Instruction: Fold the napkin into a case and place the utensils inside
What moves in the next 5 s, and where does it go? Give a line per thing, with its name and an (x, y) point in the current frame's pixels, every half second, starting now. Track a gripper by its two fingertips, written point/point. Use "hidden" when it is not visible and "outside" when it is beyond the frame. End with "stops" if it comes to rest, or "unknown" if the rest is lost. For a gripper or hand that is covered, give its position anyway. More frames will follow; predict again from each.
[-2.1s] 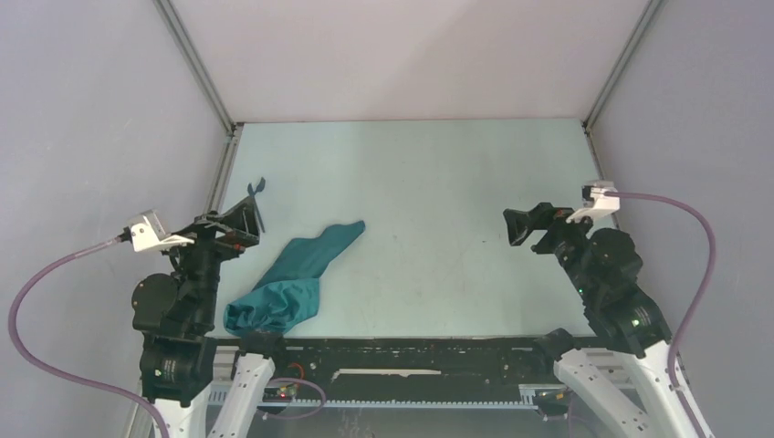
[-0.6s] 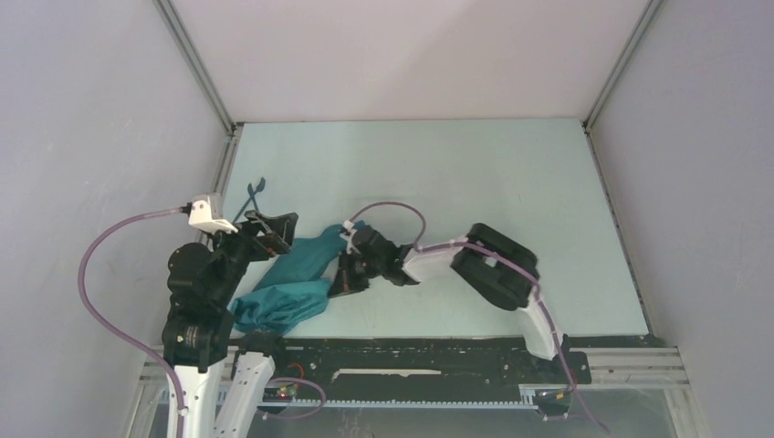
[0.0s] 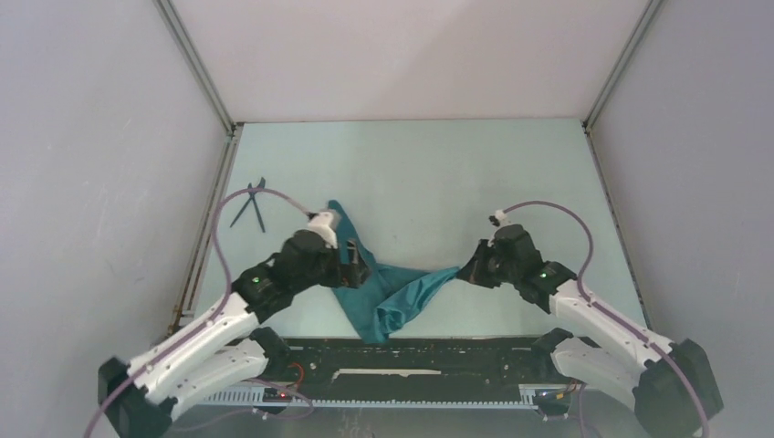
teal cloth napkin: (381, 284) (393, 274) (405, 264) (387, 241) (339, 270) (335, 290) (353, 293) (351, 293) (352, 290) (341, 275) (335, 253)
robot's left gripper: (342, 266)/(370, 268) (388, 304)/(410, 312) (395, 309)/(399, 311) (353, 218)/(353, 218) (354, 190)/(354, 190) (416, 254)/(421, 257) (356, 254)/(384, 259) (339, 268)/(360, 261) (362, 243)/(362, 243) (340, 164)/(340, 164) (326, 121)/(326, 121)
robot's right gripper: (457, 276)/(457, 276) (465, 270)/(465, 270) (475, 252)/(475, 252) (509, 207)/(509, 207) (489, 200)/(493, 198) (446, 268)/(461, 270) (417, 291)/(431, 293) (419, 289)/(434, 291) (427, 280)/(444, 285) (411, 271)/(428, 275) (397, 263)/(411, 270)

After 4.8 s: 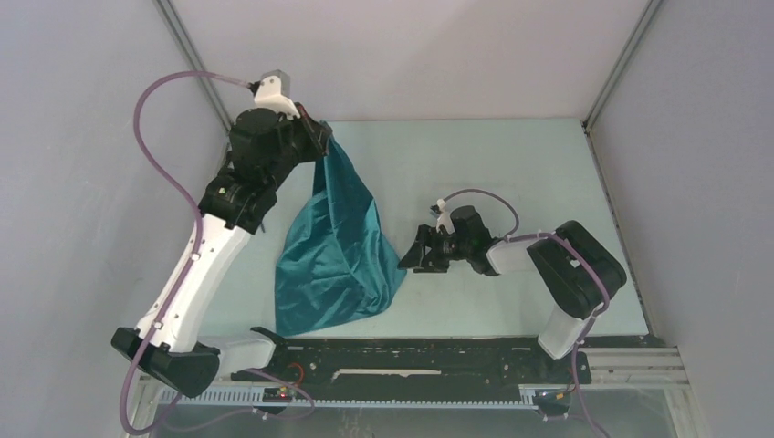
teal cloth napkin: (336, 255) (334, 248) (334, 249) (332, 218) (315, 210) (360, 238) (412, 232) (421, 229) (420, 233) (424, 245) (426, 250)
robot's left gripper: (329, 127)/(329, 127) (326, 128)/(326, 128) (322, 134)/(322, 134) (297, 134)/(297, 134) (156, 166)/(156, 166) (276, 109)/(276, 109) (314, 191)/(336, 183) (340, 237)/(368, 228) (359, 270)/(384, 261) (352, 252)/(379, 242) (354, 238)/(378, 223)
robot's right gripper: (399, 266)/(413, 269) (385, 258)/(396, 271) (385, 248)/(392, 259) (394, 223)/(394, 223) (453, 179)/(453, 179) (471, 141)/(471, 141) (457, 202)/(477, 205) (449, 222)/(473, 224) (432, 265)/(452, 267) (417, 289)/(439, 292) (462, 165)/(483, 175)

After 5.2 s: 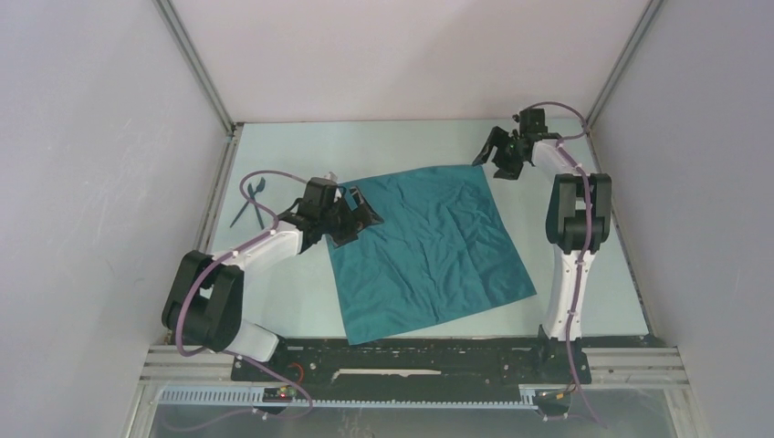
teal cloth napkin: (426, 250) (426, 250) (426, 243) (429, 239) (426, 242) (423, 240) (420, 237) (417, 232) stops
robot's left gripper: (358, 236)/(381, 220) (360, 233)/(383, 218) (359, 232)/(382, 217) (346, 226)/(368, 209) (347, 215)/(367, 197) (335, 203)/(352, 180) (333, 198)/(344, 173) (327, 173)/(337, 148) (310, 166)/(331, 145) (322, 260)/(345, 247) (321, 301)/(343, 290)
robot's right gripper: (473, 165)/(492, 175) (464, 164)/(475, 176) (461, 148)/(463, 152) (465, 139)/(465, 139) (481, 140)/(492, 148) (446, 143)/(464, 152) (448, 148)/(463, 160) (450, 130)/(462, 145) (463, 137)/(482, 151) (471, 217)/(496, 227) (516, 257)/(537, 270)

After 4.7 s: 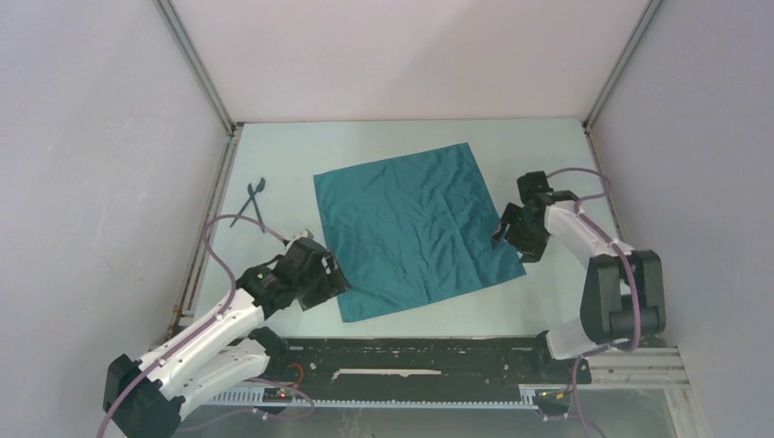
robot's left gripper: (325, 297)/(349, 285) (321, 302)/(343, 291) (321, 303)/(342, 292) (320, 303)/(342, 292) (327, 314)/(351, 298) (337, 331)/(354, 312) (341, 328)/(354, 313) (341, 327)/(353, 313) (342, 324)/(353, 309) (348, 323)/(353, 315) (349, 318)/(353, 311)
robot's right gripper: (496, 248)/(521, 261) (516, 264)/(533, 275) (514, 266)/(529, 275) (516, 268)/(523, 273) (517, 270)/(517, 270) (515, 270)/(515, 270) stops

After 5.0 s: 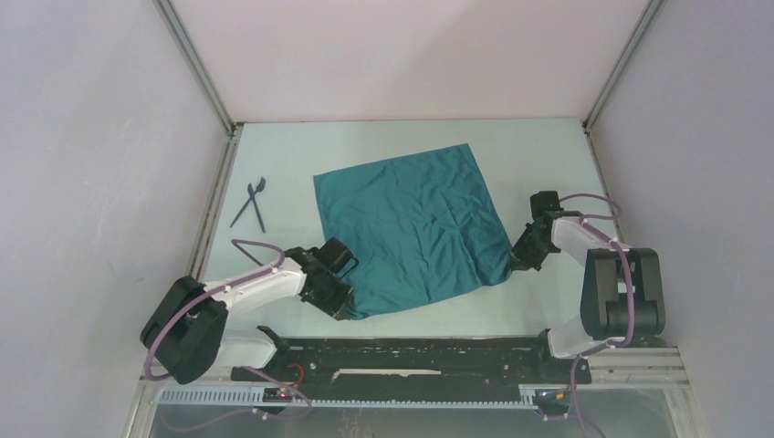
teal cloth napkin: (415, 230) (413, 230) (413, 228) (410, 221) (398, 215) (389, 226) (406, 246) (413, 238) (412, 229) (412, 242) (412, 245)
robot's left gripper: (347, 316)/(351, 310) (336, 321)/(347, 303) (353, 311)/(353, 310) (335, 299)/(335, 299) (318, 231)/(318, 231) (266, 168)/(266, 168) (318, 144)/(318, 144) (338, 161)/(338, 161) (341, 182)/(341, 182) (332, 247)/(332, 247) (330, 266)/(330, 266)
robot's right gripper: (511, 269)/(511, 269) (510, 269)/(510, 269) (510, 269)/(510, 269) (506, 270)/(506, 270) (502, 230)/(502, 230) (543, 202)/(543, 202) (520, 153)/(520, 153) (492, 159)/(492, 159) (488, 175)/(488, 175) (492, 242)/(492, 242) (494, 261)/(494, 261)

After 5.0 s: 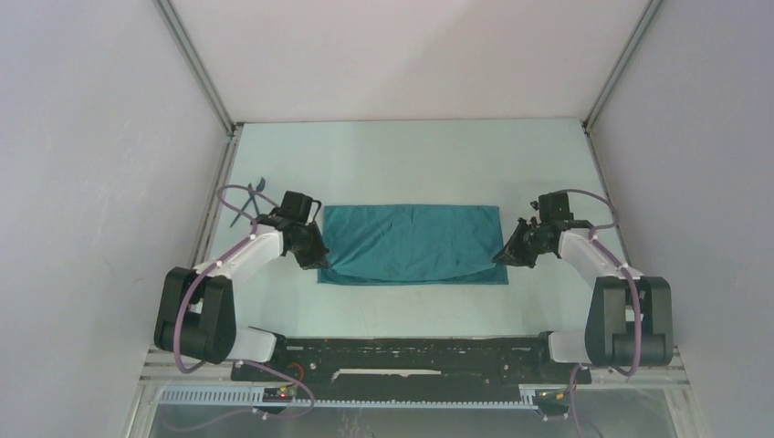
robot's left gripper: (329, 265)/(329, 265) (330, 274)/(330, 274) (330, 276)/(330, 276) (330, 277)/(330, 277) (315, 278)/(327, 272) (320, 272)/(333, 265) (323, 278)/(338, 271) (337, 227)/(353, 212) (336, 215)/(346, 195) (329, 202)/(340, 181) (337, 206)/(347, 184)
robot's right gripper: (495, 260)/(495, 260) (497, 268)/(497, 268) (498, 270)/(498, 270) (497, 272)/(497, 272) (497, 273)/(500, 275) (488, 263)/(506, 274) (484, 265)/(502, 277) (465, 201)/(483, 217) (472, 192)/(482, 211) stops

